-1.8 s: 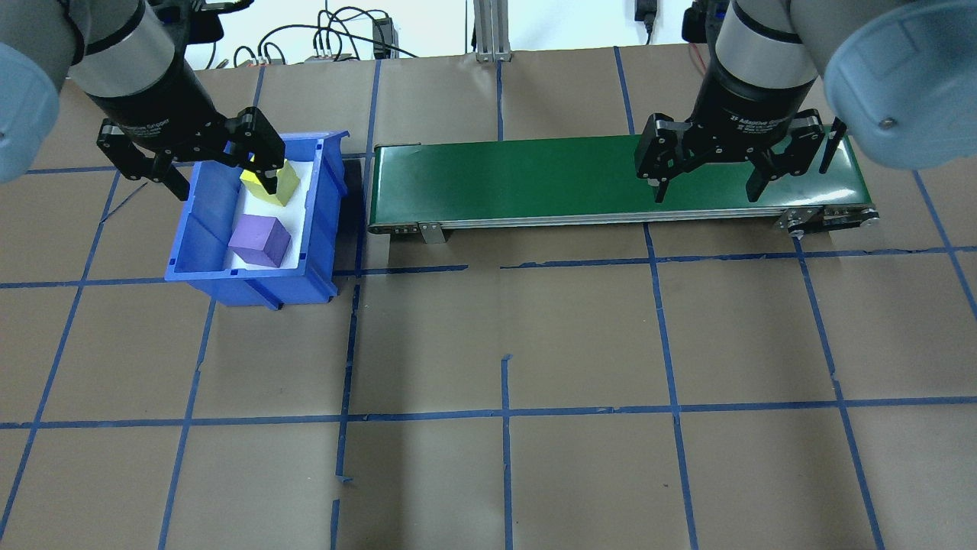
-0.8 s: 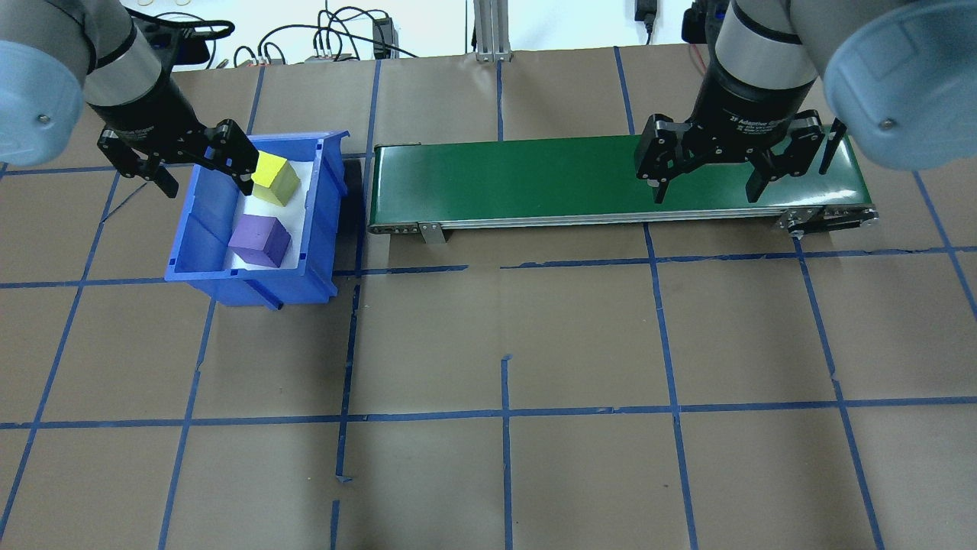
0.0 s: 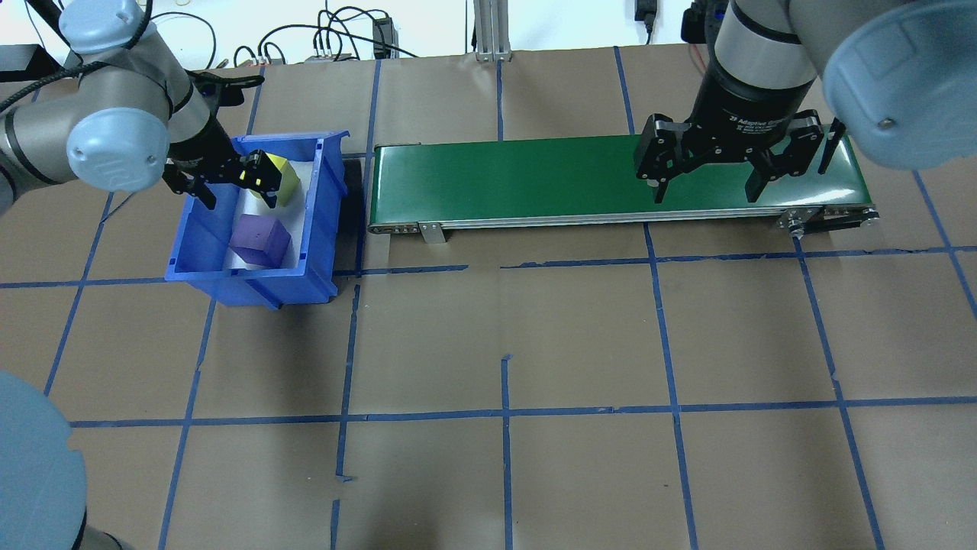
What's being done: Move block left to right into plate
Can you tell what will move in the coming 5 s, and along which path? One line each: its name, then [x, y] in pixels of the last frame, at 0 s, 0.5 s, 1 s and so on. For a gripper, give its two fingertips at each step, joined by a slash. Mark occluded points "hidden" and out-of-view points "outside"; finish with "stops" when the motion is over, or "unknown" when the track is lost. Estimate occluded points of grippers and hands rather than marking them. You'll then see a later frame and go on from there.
purple cube: [259, 240] [259, 240] [259, 240] [264, 240] [252, 186] [320, 164] [393, 155] [420, 171] [439, 172] [457, 171] [472, 170]
robot's left gripper: [216, 205]/[272, 204] [227, 218]/[281, 219] [243, 236]/[283, 237] [258, 240]/[273, 241] [246, 192]/[262, 194] [292, 127]/[314, 131] [391, 153]/[411, 154] [386, 165]/[440, 167] [355, 140]/[413, 143] [259, 132]/[319, 136] [240, 145]/[295, 154]
robot's right gripper: [660, 195]/[746, 195] [660, 195]/[747, 195] [660, 195]/[746, 195] [660, 195]/[746, 195] [660, 195]/[746, 195] [660, 195]/[746, 195] [660, 195]/[746, 194] [660, 195]/[746, 195] [660, 195]/[746, 195] [660, 195]/[746, 195] [678, 186]/[764, 187]

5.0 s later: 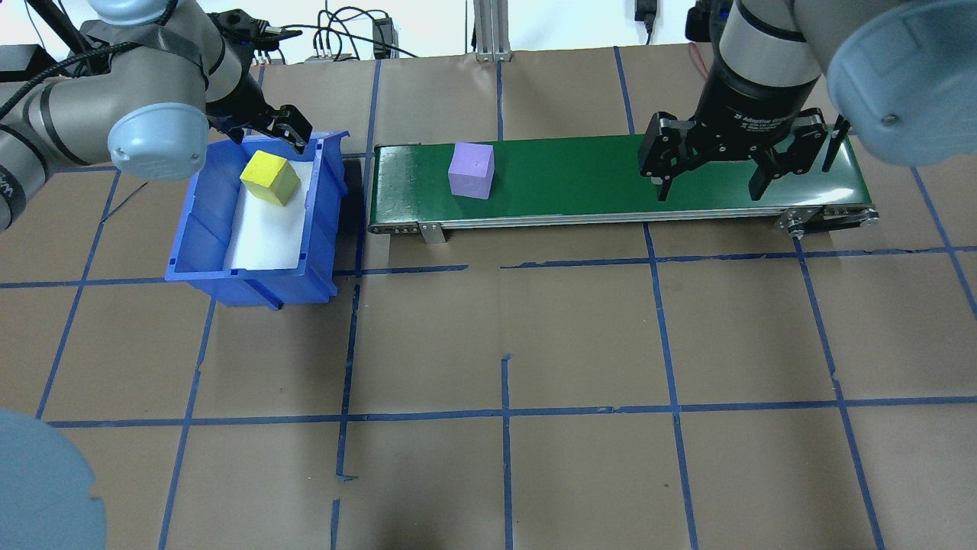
purple cube: [472, 170] [495, 170] [522, 168] [542, 167] [562, 166] [580, 165] [601, 164] [624, 163] [645, 162] [665, 161] [679, 160]
yellow cube: [270, 179] [270, 179] [270, 179] [270, 179] [270, 179] [270, 179] [270, 179] [270, 171] [269, 149] [318, 120] [379, 133]
robot's left gripper: [240, 145]/[295, 154] [246, 149]/[294, 168] [255, 160]/[298, 182] [250, 157]/[292, 180] [248, 157]/[291, 179] [247, 157]/[290, 180] [247, 161]/[289, 183] [264, 177]/[287, 189] [261, 146]/[280, 155] [303, 106]/[324, 117] [383, 138]/[405, 147]
robot's right gripper: [676, 186]/[762, 187] [786, 163]/[872, 165] [865, 120]/[944, 121] [826, 130]/[891, 133] [777, 146]/[830, 154] [747, 143]/[793, 154] [738, 151]/[783, 162] [739, 147]/[785, 161] [743, 138]/[791, 151] [721, 135]/[773, 144] [684, 137]/[738, 148]

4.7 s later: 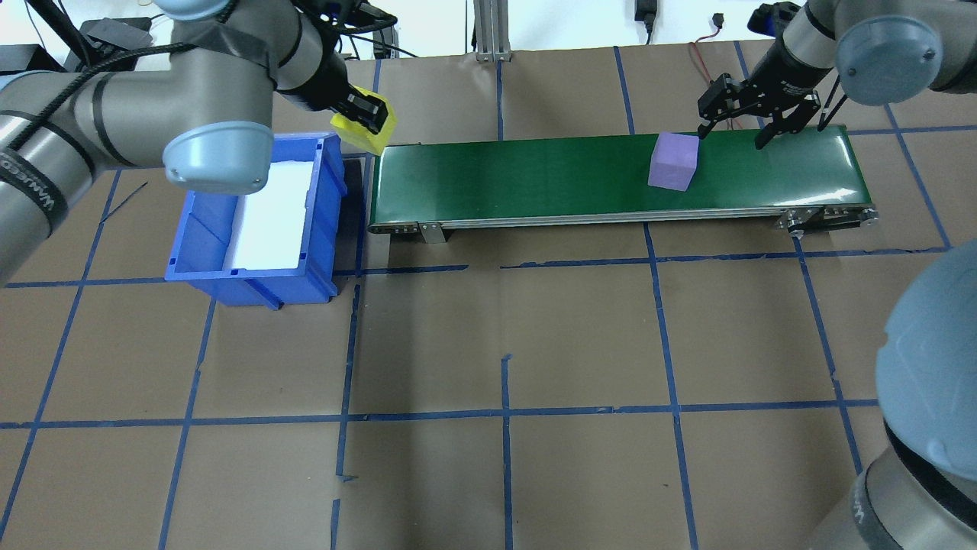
purple cube: [673, 160] [683, 160] [705, 159] [720, 160] [738, 150] [850, 150] [948, 182] hidden hidden hidden hidden
yellow cube: [363, 121] [391, 143] [410, 168] [428, 172] [446, 171] [469, 170] [480, 168] [502, 167] [525, 167] [546, 166] [566, 164]
robot's left gripper: [350, 115]/[372, 125] [393, 152]/[416, 161] [382, 155]/[431, 173] [344, 140]/[399, 159] [241, 184]/[308, 198] [228, 208]/[299, 216] [222, 213]/[298, 213] [219, 211]/[296, 207] stops
robot's right gripper: [703, 135]/[756, 144] [678, 139]/[731, 149] [676, 148]/[725, 158] [705, 170]/[719, 172] [729, 157]/[741, 158] [831, 159]/[844, 159] outside outside outside outside outside

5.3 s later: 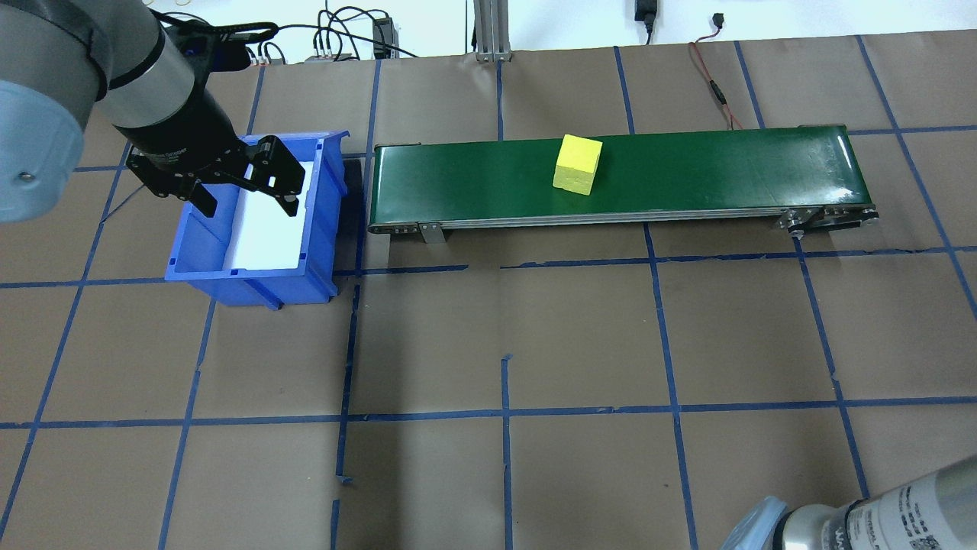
yellow cube: [577, 163] [597, 163] [618, 162] [638, 162] [658, 161] [678, 160] [696, 159] [711, 159] [719, 158] [787, 157] [856, 156]
robot's right gripper: outside [894, 182]/[939, 177] [775, 169]/[820, 171] [735, 157]/[789, 165] [730, 148]/[784, 157] [685, 137]/[740, 147] [674, 140]/[728, 151] [683, 158]/[725, 165] [704, 169]/[719, 171] [745, 155]/[761, 156] [901, 182]/[922, 183]

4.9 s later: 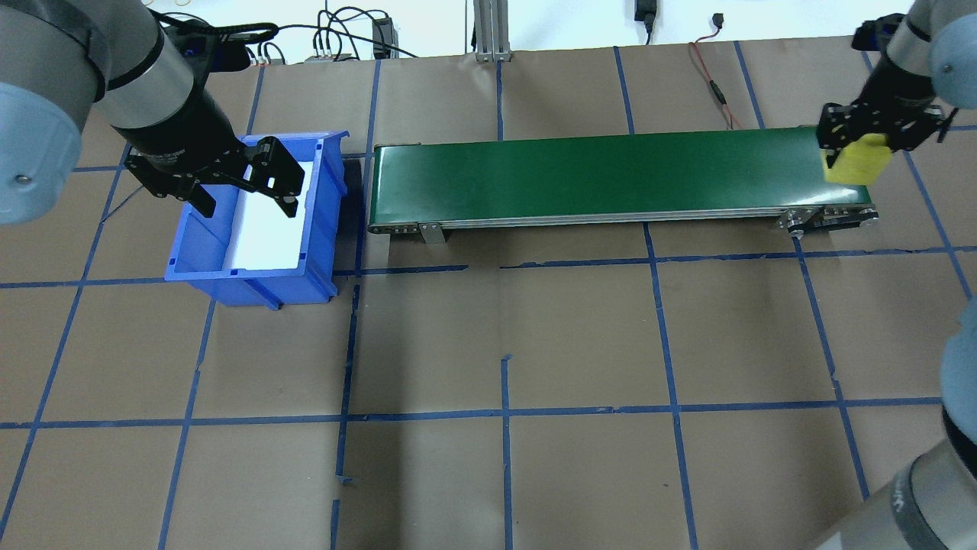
robot's right gripper: [843, 167]/[862, 168] outside outside outside outside outside outside [922, 204]/outside [720, 176]/[809, 176] [680, 145]/[769, 149] [667, 145]/[755, 156]

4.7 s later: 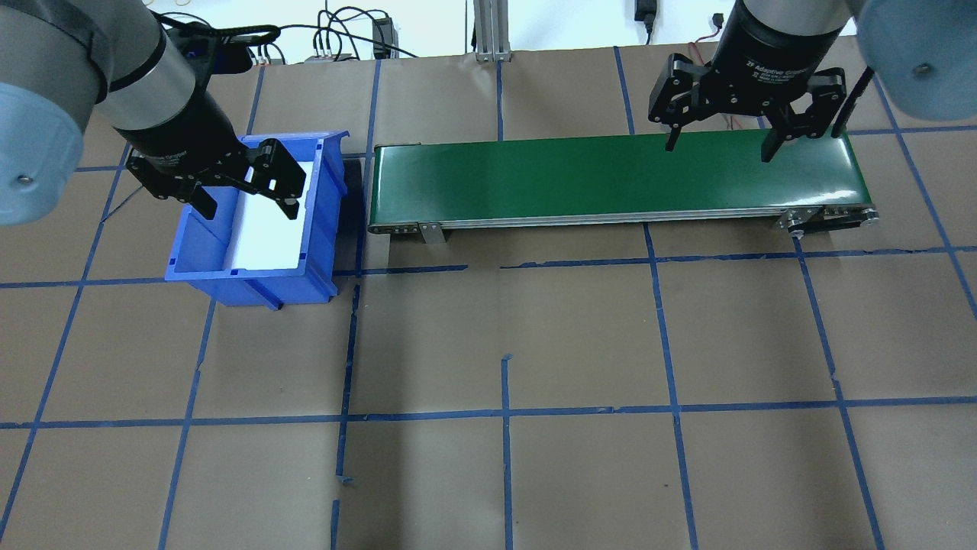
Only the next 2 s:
robot's right gripper: [673, 144]/[761, 154] [666, 146]/[753, 154] [654, 157]/[739, 158] stops

